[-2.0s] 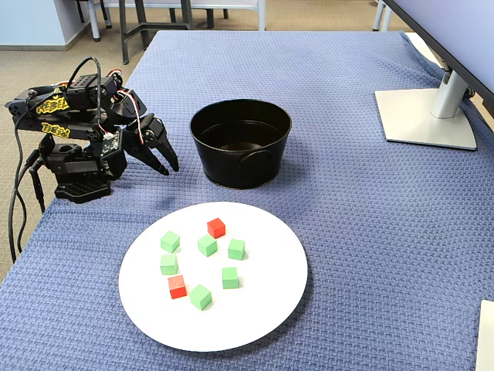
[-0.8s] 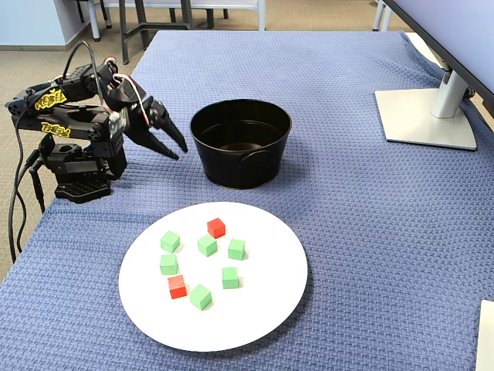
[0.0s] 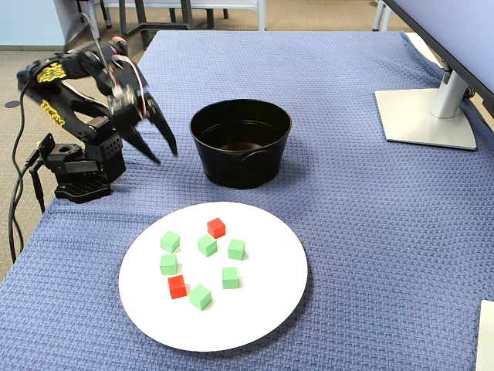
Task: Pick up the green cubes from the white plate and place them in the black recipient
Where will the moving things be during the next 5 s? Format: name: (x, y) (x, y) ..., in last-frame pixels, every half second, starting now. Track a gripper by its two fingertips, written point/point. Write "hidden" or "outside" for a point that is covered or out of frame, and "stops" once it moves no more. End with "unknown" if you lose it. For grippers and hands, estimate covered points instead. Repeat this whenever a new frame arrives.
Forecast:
green cube: (170, 241) (170, 241) (170, 241) (170, 241) (170, 241) (170, 241) (172, 241) (173, 241) (169, 206) (191, 135) hidden
gripper: (163, 163)/(167, 161) (159, 201)/(168, 197) (150, 212)/(161, 205) (160, 236)/(171, 228) (162, 245)/(172, 238) (160, 251)/(171, 242) (169, 251)/(181, 240) (172, 249)/(174, 248) (168, 219)/(171, 217) (186, 142)/(188, 141) (225, 111)/(227, 107)

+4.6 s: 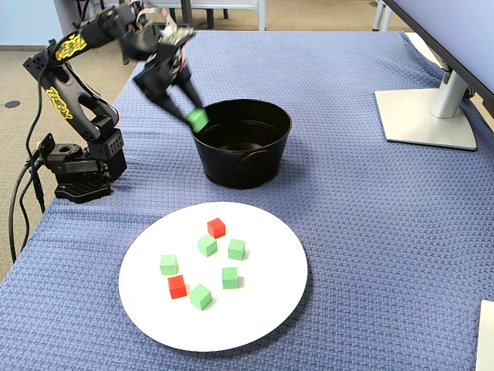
gripper: (196, 127)/(198, 126) (226, 110)/(233, 100) (215, 147)/(230, 135) (183, 211)/(201, 208) (175, 229)/(193, 229) (155, 230)/(173, 229) (148, 255)/(166, 251) (151, 263)/(169, 259) (156, 270)/(173, 267) (158, 275)/(174, 272) (158, 276)/(171, 274)

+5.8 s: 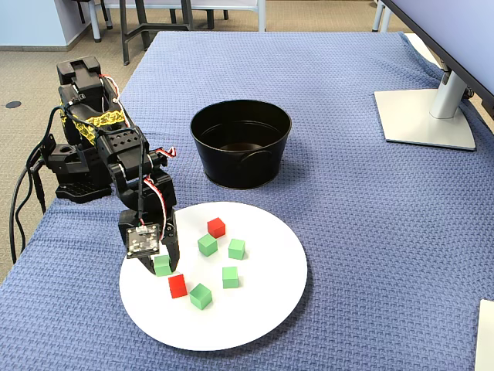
green cube: (162, 265) (171, 206) (191, 150) (227, 131) (248, 148) stops
gripper: (158, 276)/(161, 276) (151, 232)/(153, 231) (197, 153)/(200, 152) (220, 126)/(222, 124) (218, 132)/(234, 122) (185, 222)/(186, 222) (185, 246)/(206, 239) (183, 255)/(201, 245) (190, 254)/(207, 244) (199, 248)/(212, 240) (199, 253)/(211, 246)

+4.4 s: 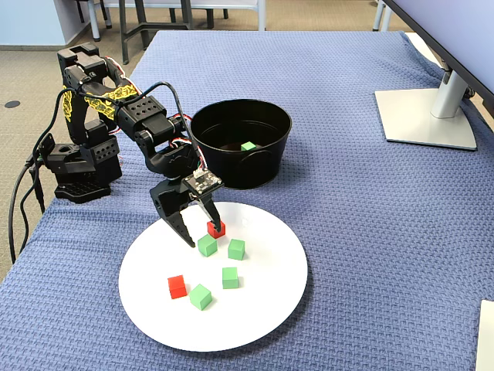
green cube: (208, 245) (208, 245) (207, 246) (206, 247) (199, 224) (184, 168) (201, 127) (222, 125) (228, 138) (234, 148) (234, 148)
gripper: (197, 250)/(211, 241) (199, 252)/(211, 245) (200, 256)/(208, 251) (202, 258)/(205, 256) (205, 251)/(208, 249) (173, 176)/(176, 174) (206, 127)/(208, 125) (222, 123)/(240, 112) (213, 145)/(216, 143) (199, 224)/(199, 224) (209, 248)/(229, 244)

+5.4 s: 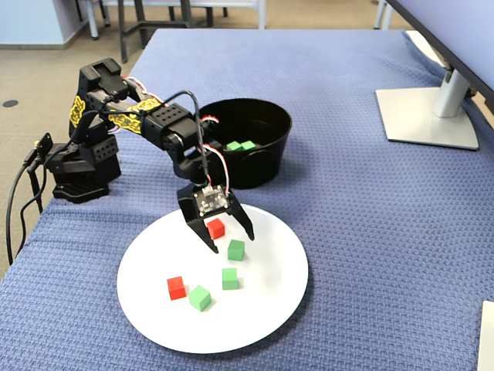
green cube: (248, 148) (248, 148) (248, 148) (248, 148) (248, 148) (248, 148) (248, 148) (248, 148) (253, 149) (262, 150) (262, 150)
green cube: (236, 249) (236, 249) (236, 249) (235, 247) (229, 238) (222, 228) (206, 191) (223, 138) (238, 124) (235, 143) (235, 143)
gripper: (222, 255)/(244, 246) (220, 258)/(237, 254) (224, 254)/(240, 250) (227, 259)/(239, 257) (225, 257)/(234, 256) (226, 255)/(228, 255) (205, 199)/(208, 198) (235, 121)/(238, 120) (237, 109)/(261, 93) (204, 203)/(226, 195) (191, 253)/(207, 251)

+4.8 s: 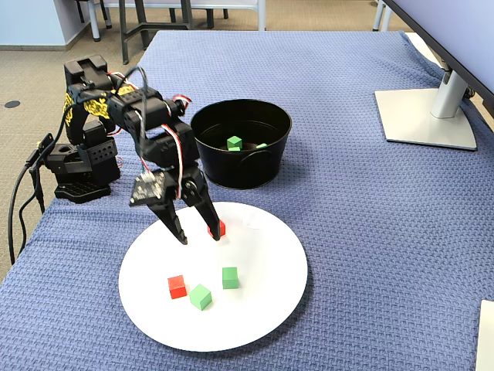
green cube: (230, 277) (230, 277) (230, 277) (230, 277) (230, 277) (230, 277) (230, 277) (230, 277) (225, 278) (225, 244) (229, 186)
gripper: (189, 246)/(205, 243) (200, 265)/(215, 263) (218, 265)/(245, 262) (221, 269)/(250, 265) (220, 271)/(246, 265) (215, 277)/(240, 270) (216, 283)/(239, 277) (218, 284)/(234, 279) (218, 283)/(226, 281) (217, 279)/(220, 279) (191, 185)/(193, 184)

